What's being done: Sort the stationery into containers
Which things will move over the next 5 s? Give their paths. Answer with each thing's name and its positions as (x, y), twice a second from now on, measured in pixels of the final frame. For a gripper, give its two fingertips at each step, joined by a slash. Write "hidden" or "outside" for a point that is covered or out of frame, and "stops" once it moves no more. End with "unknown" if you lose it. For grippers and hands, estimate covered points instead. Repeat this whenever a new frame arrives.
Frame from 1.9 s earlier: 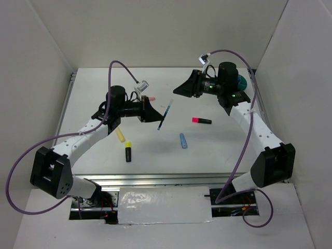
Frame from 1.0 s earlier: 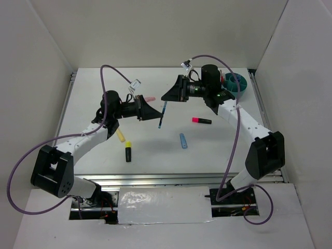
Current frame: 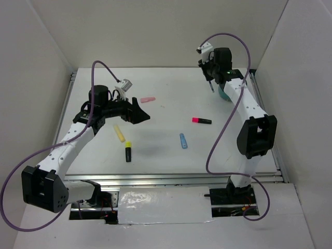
blue pen: (209, 80) (224, 68) (224, 73) (225, 78) (225, 81) (225, 81) hidden hidden hidden (225, 81) (225, 81)
pastel orange highlighter: hidden hidden hidden hidden hidden (118, 105) (118, 105) (118, 105) (124, 114) (136, 115) (145, 130)
robot's left gripper: (140, 111)/(150, 116) (140, 112)/(149, 118) (140, 112)/(150, 118) (141, 113)/(150, 118) (138, 108)/(149, 112) (123, 101)/(133, 105) (110, 95)/(119, 101) (118, 103)/(124, 109) (123, 111)/(126, 113) (137, 112)/(140, 111) (146, 130)/(149, 129)
robot's right gripper: (204, 72)/(206, 71) (222, 59)/(224, 58) (224, 64)/(226, 63) (224, 67)/(225, 66) (220, 69)/(227, 67) (218, 65)/(228, 62) (209, 94)/(223, 91) (209, 95)/(222, 92) (197, 99)/(207, 88) (171, 121)/(171, 109) (148, 144)/(143, 137)

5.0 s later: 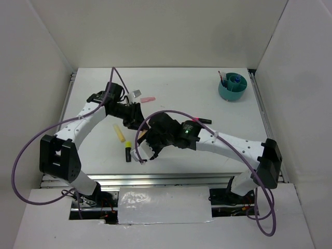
pastel orange highlighter: (145, 130) hidden hidden (239, 85) (240, 84) hidden hidden hidden hidden hidden hidden
robot's left gripper: (146, 130)/(149, 129) (148, 132)/(150, 130) (137, 124)/(147, 119) (137, 118)/(147, 115) (135, 113)/(145, 111) (134, 115)/(144, 111) (133, 115)/(142, 111) (131, 116)/(141, 111) (125, 113)/(136, 110) (106, 127)/(122, 125) (107, 140)/(120, 137)
robot's right gripper: (148, 144)/(143, 137) (141, 139)/(140, 137) (162, 111)/(162, 107) (233, 76)/(237, 76) (245, 73)/(248, 75) (251, 67)/(254, 69) (248, 71)/(251, 73) (244, 74)/(246, 76) (241, 71)/(247, 75) (237, 57)/(245, 60) (223, 70)/(232, 71)

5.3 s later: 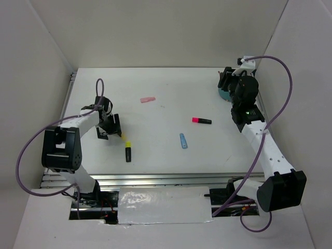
pastel yellow highlighter: (120, 133) (120, 133) (120, 133) (120, 133) (121, 133) (125, 123) (134, 108) (145, 106) (170, 97) (205, 87) (244, 79)
robot's left gripper: (108, 139)/(121, 135) (113, 127)/(124, 131) (113, 121)/(111, 132) (119, 122)/(115, 130) (123, 129)/(118, 137) (125, 131)/(124, 134) (137, 99)/(139, 103) (146, 102)/(148, 105) (146, 102)/(149, 105) (135, 101)/(147, 110) (129, 106)/(142, 117)
robot's right gripper: (221, 73)/(230, 73) (220, 74)/(228, 74) (218, 76)/(226, 76) (219, 77)/(226, 76) (217, 78)/(225, 78) (212, 83)/(218, 83) (180, 82)/(187, 83) (148, 92)/(156, 93) (148, 95)/(151, 95) (218, 80)/(221, 81) (246, 71)/(249, 72)

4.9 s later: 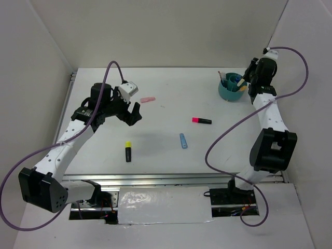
pastel yellow highlighter: (244, 79) (242, 80) (237, 85) (236, 88) (236, 88) (236, 88) (237, 88) (237, 88) hidden (237, 88) (237, 88)
black highlighter with yellow cap: (128, 151) (128, 151) (128, 151) (128, 151) (128, 151) (130, 148) (133, 140) (138, 133) (138, 130) (146, 120) (154, 117)
robot's left gripper: (130, 105)/(142, 116) (129, 106)/(141, 117) (130, 107)/(142, 118) (123, 120)/(134, 126) (116, 142)/(130, 143) (122, 150)/(132, 152) (130, 141)/(135, 142) (133, 130)/(144, 134) (134, 132)/(139, 134) (147, 114)/(152, 116) (154, 113)/(159, 115)
robot's right gripper: (247, 71)/(250, 72) (245, 72)/(248, 73) (240, 76)/(243, 77) (234, 73)/(242, 74) (236, 62)/(245, 64) (234, 65)/(244, 67) (233, 66)/(242, 68) (228, 70)/(236, 71) (197, 79)/(208, 80) (172, 94)/(181, 97) (157, 102)/(165, 104)

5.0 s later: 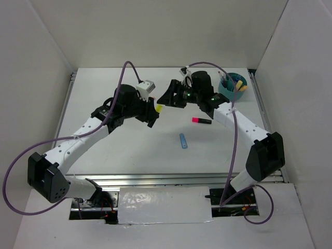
black highlighter with yellow cap: (155, 117) (161, 111) (168, 105) (246, 66) (254, 62) (249, 68) (247, 72) (243, 78) (242, 81) stops
robot's left gripper: (154, 113)/(159, 115) (154, 113)/(159, 115) (148, 110)/(162, 115) (141, 108)/(156, 114) (137, 107)/(153, 112) (135, 106)/(150, 111) (135, 107)/(150, 111) (136, 107)/(150, 110) (144, 107)/(155, 113) (159, 100)/(167, 106) (145, 102)/(154, 108)
robot's right gripper: (157, 102)/(165, 104) (157, 106)/(159, 106) (169, 98)/(170, 98) (252, 60)/(254, 61) (259, 57)/(261, 57) (254, 61)/(256, 62) (251, 65)/(253, 65) (247, 71)/(248, 72) (239, 72)/(246, 74) (219, 72)/(224, 69) (193, 115)/(197, 108)

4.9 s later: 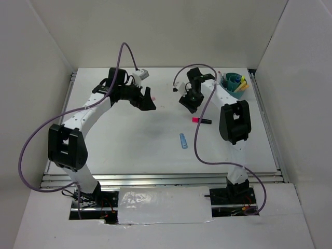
black highlighter with pink cap: (202, 121) (202, 121) (202, 121) (207, 114) (221, 94) (235, 74) (242, 70) (247, 73) (246, 76) hidden hidden
robot's left gripper: (147, 101)/(156, 108) (141, 106)/(149, 111) (141, 107)/(149, 112) (141, 107)/(149, 112) (141, 107)/(149, 112) (141, 104)/(149, 110) (141, 105)/(149, 110) (140, 107)/(148, 112) (139, 110)/(147, 114) stops
robot's right gripper: (192, 113)/(196, 106) (192, 120)/(196, 109) (194, 122)/(196, 114) (194, 125)/(195, 118) (192, 121)/(193, 118) (223, 67)/(227, 66) (252, 50)/(256, 52) (255, 55)/(259, 57) (250, 57)/(254, 59) (246, 63)/(250, 65) (243, 67)/(250, 70)

